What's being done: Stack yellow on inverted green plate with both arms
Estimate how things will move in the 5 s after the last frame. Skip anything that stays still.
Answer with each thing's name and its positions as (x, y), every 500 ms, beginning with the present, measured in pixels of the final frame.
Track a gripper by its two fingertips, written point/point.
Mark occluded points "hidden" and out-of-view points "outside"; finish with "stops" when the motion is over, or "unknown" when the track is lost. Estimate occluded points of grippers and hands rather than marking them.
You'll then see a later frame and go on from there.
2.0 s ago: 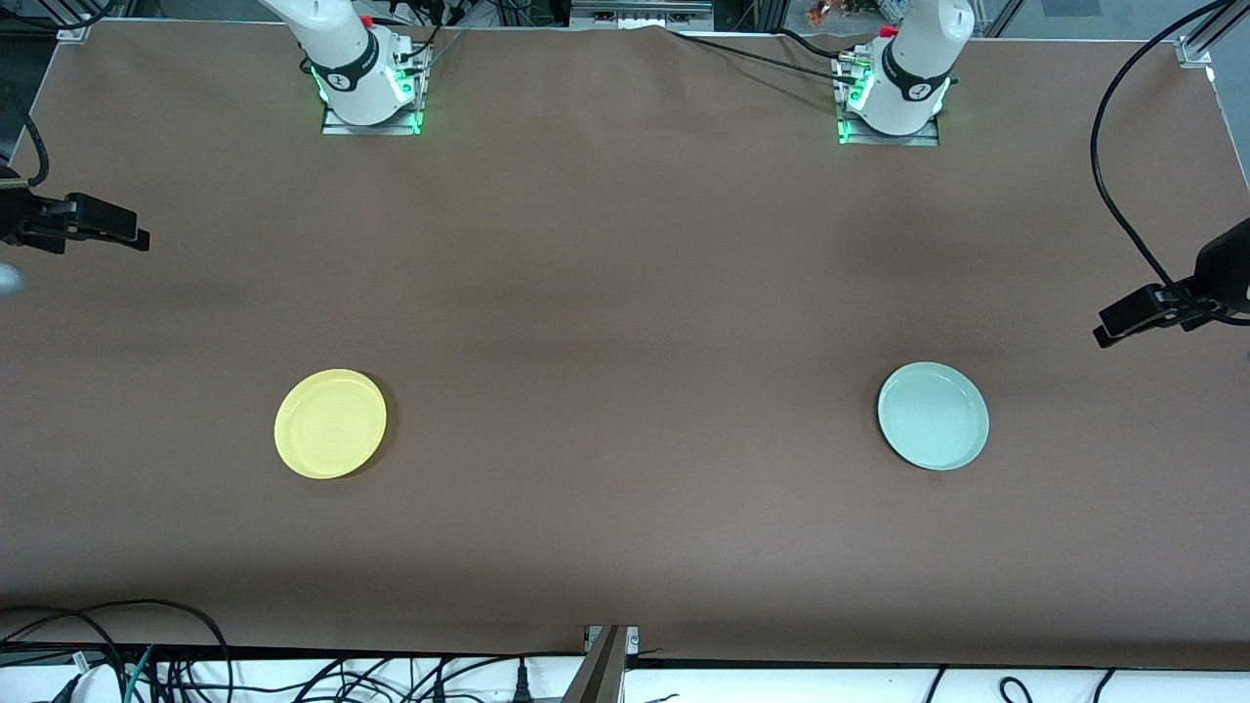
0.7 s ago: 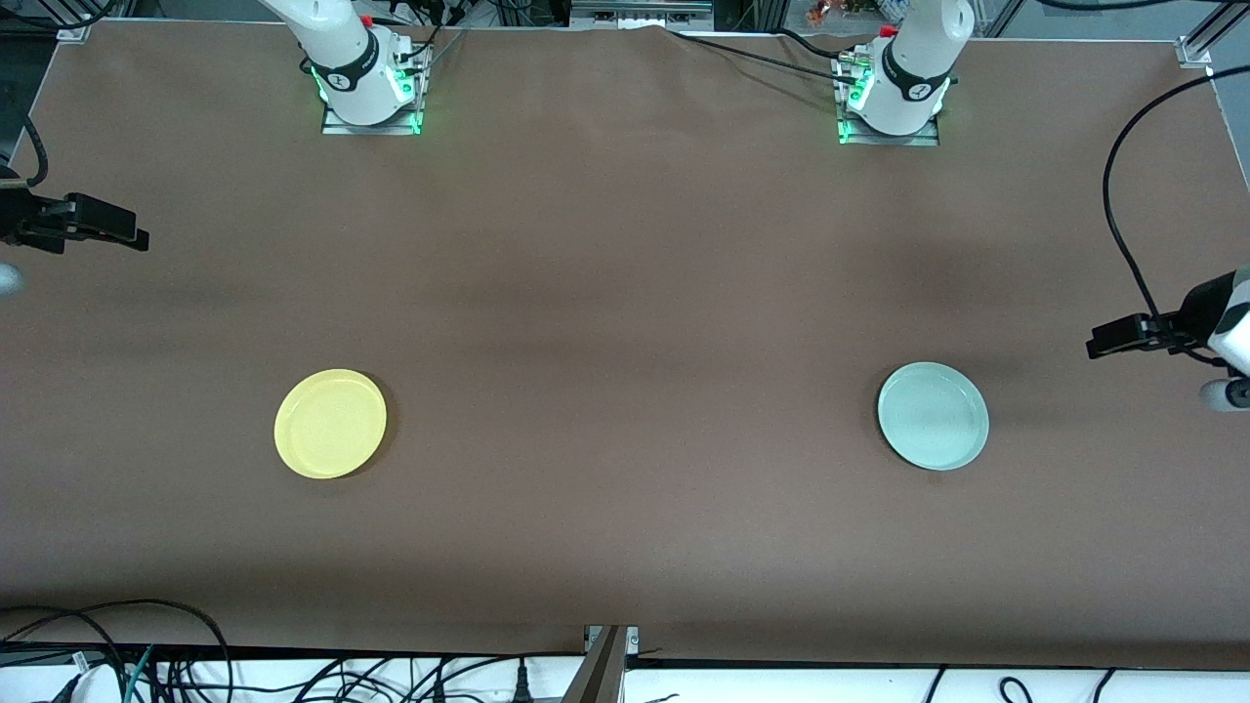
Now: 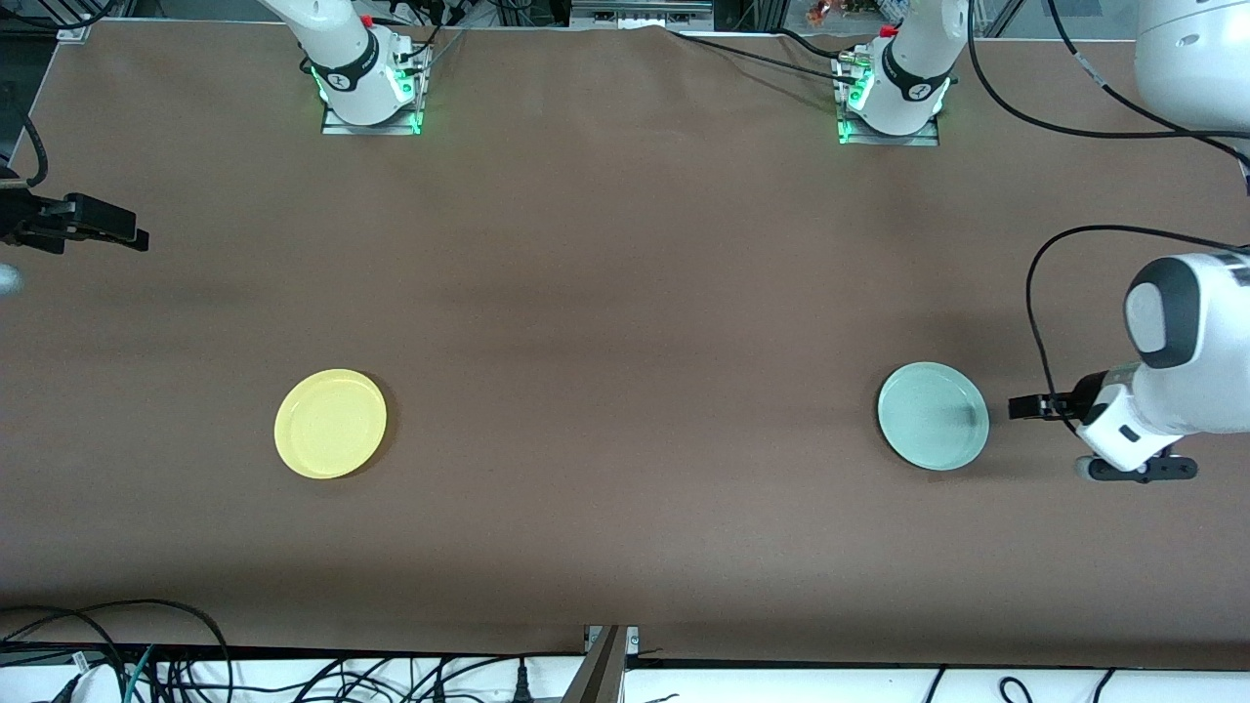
pale green plate: (934, 416) (934, 416) (934, 416) (934, 416) (927, 418) (907, 425) (887, 432) (846, 440) (800, 441) (766, 417) (732, 393)
robot's left gripper: (1012, 411)/(1072, 410) (983, 410)/(1037, 408) (980, 403)/(1032, 404) (970, 409)/(1017, 410) (967, 411)/(989, 411) (967, 422)/(969, 423) (955, 435)/(957, 436) (911, 445)/(914, 445) (851, 437)/(853, 437) (774, 387)/(775, 386) (738, 358)/(739, 358)

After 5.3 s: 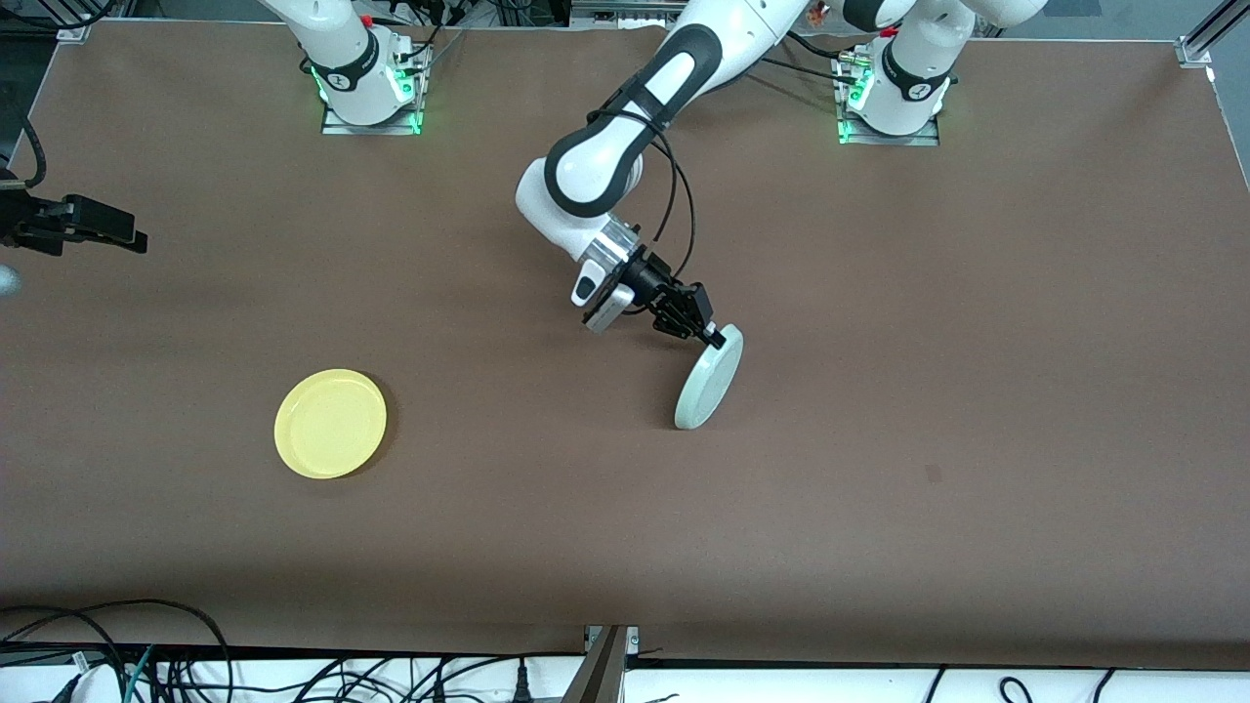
pale green plate: (709, 377) (686, 358) (671, 361) (664, 363) (664, 363) (664, 363) (664, 363) (664, 363) (664, 363) (664, 363) hidden
yellow plate: (330, 424) (330, 424) (330, 424) (330, 424) (330, 424) (330, 424) (331, 424) (363, 429) (467, 426) (605, 401) (662, 378)
robot's left gripper: (722, 345)/(723, 344) (689, 329)/(699, 321) (623, 316)/(654, 296) (566, 324)/(611, 312) (596, 388)/(650, 370) (696, 421)/(757, 401) (866, 391)/(940, 385) (1033, 320)/(1118, 326) (1052, 269)/(1133, 274) (1047, 272)/(1125, 277) (1042, 298)/(1119, 303)
robot's right gripper: (64, 247)/(141, 244) (70, 252)/(147, 250) (94, 274)/(167, 274) (161, 351)/(222, 354) (223, 398)/(275, 402) (251, 404)/(297, 411) (277, 404)/(300, 408) (303, 417)/(305, 417) (416, 422)/(417, 422) (580, 389)/(581, 389) (615, 361)/(616, 361)

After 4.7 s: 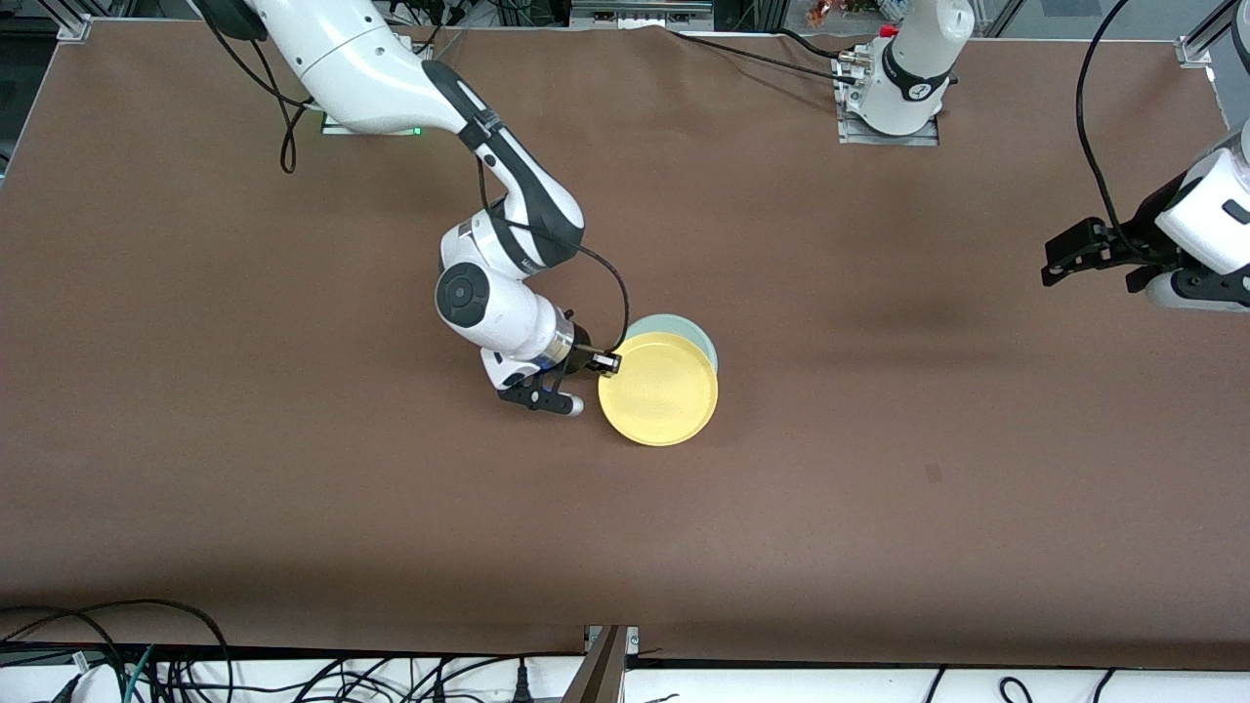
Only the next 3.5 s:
yellow plate: (658, 389) (665, 372) (666, 363) stops
robot's left gripper: (1047, 278)/(1125, 284) (1042, 302)/(1120, 307) (1022, 315)/(1095, 321) (1023, 322)/(1099, 328) stops
robot's right gripper: (605, 372)/(607, 372) (617, 355)/(618, 356) (619, 347)/(621, 347) (616, 345)/(621, 346) (533, 362)/(576, 369) (345, 382)/(405, 380) (165, 329)/(235, 327) (56, 247)/(135, 250)

